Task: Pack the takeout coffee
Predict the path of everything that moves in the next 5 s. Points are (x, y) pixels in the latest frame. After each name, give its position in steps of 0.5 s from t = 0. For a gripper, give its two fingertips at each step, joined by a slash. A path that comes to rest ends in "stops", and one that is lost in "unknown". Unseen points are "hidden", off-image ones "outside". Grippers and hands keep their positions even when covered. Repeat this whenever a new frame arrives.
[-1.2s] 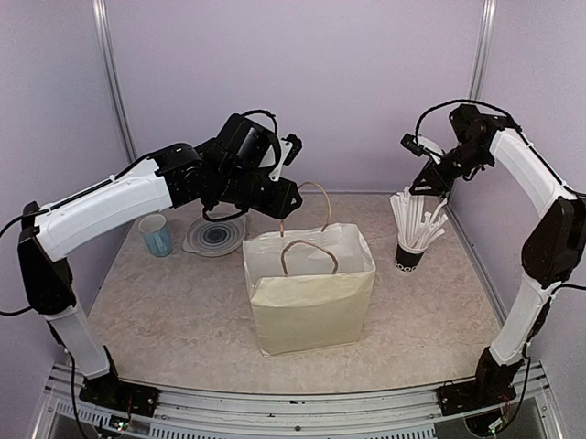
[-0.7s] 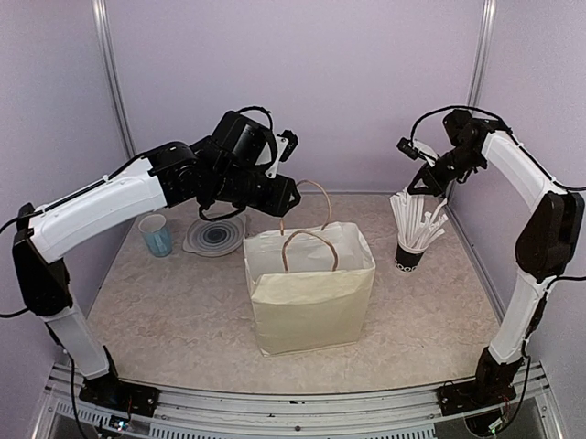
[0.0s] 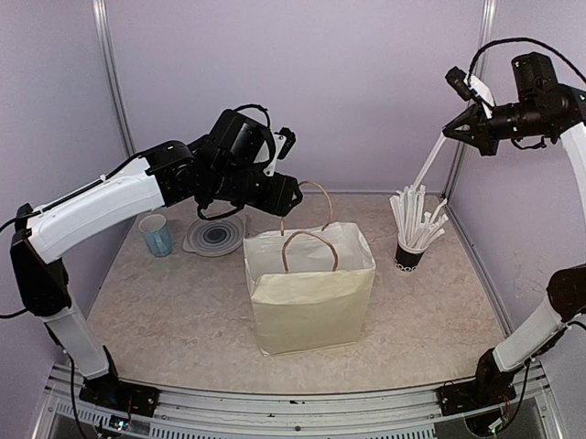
white paper-wrapped straw: (422, 177) (404, 164) (359, 211) (307, 254) (307, 264) (317, 267) stops
white paper-wrapped straw: (425, 230) (425, 230) (425, 230) (425, 230) (425, 230) (425, 230) (427, 227) (429, 222) (431, 212) (433, 170) (389, 187)
robot's left gripper: (278, 191)/(301, 199) (265, 179)/(289, 185) (251, 189)/(276, 195) (242, 188)/(270, 194) (236, 183)/(265, 188) (235, 181)/(264, 186) (237, 180)/(265, 185) (243, 175)/(271, 180) (252, 174)/(280, 180) (247, 166)/(276, 171) (231, 166)/(262, 170)
robot's right gripper: (446, 132)/(446, 132) (454, 111)/(453, 110) (388, 160)/(388, 159) (329, 198)/(328, 197) (391, 171)/(393, 163) (446, 197)/(457, 195) (438, 210)/(446, 210) (437, 204)/(437, 204) (451, 178)/(452, 178) (467, 122)/(467, 122) (422, 135)/(422, 134)

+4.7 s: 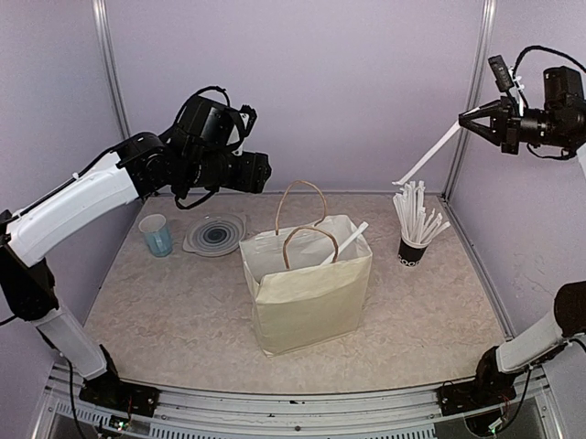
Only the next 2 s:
white paper-wrapped straw: (434, 150) (344, 230) (317, 267) (321, 271) (324, 272)
robot's left gripper: (239, 167)/(269, 172) (221, 166)/(252, 168) (202, 175)/(233, 176) (192, 176)/(232, 176) (165, 167)/(208, 159)
robot's right gripper: (460, 120)/(460, 120) (380, 170)/(380, 170) (323, 229)/(319, 220) (379, 181)/(385, 165) (420, 158)/(447, 148)

